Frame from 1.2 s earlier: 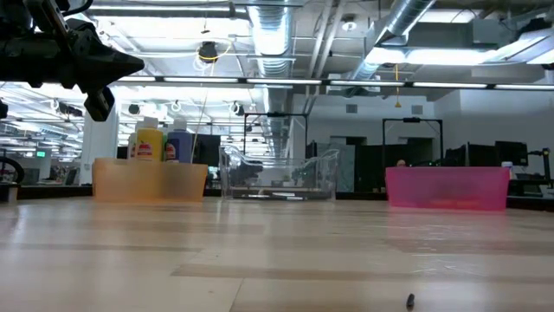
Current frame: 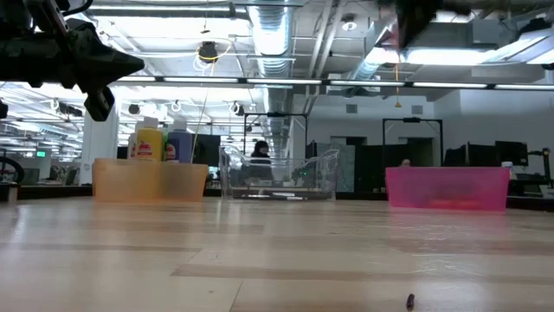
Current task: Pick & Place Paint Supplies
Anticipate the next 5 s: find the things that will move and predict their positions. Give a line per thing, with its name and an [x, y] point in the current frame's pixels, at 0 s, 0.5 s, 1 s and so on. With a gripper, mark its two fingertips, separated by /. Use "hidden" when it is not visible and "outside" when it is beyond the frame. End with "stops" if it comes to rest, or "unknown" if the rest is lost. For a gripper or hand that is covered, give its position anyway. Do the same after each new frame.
robot's right gripper: [397, 50]/[397, 50] [413, 164]/[413, 164] [407, 175]/[414, 174] outside/[374, 9] outside outside [454, 45]/[454, 45] [449, 47]/[449, 47] [445, 72]/[445, 72] stops

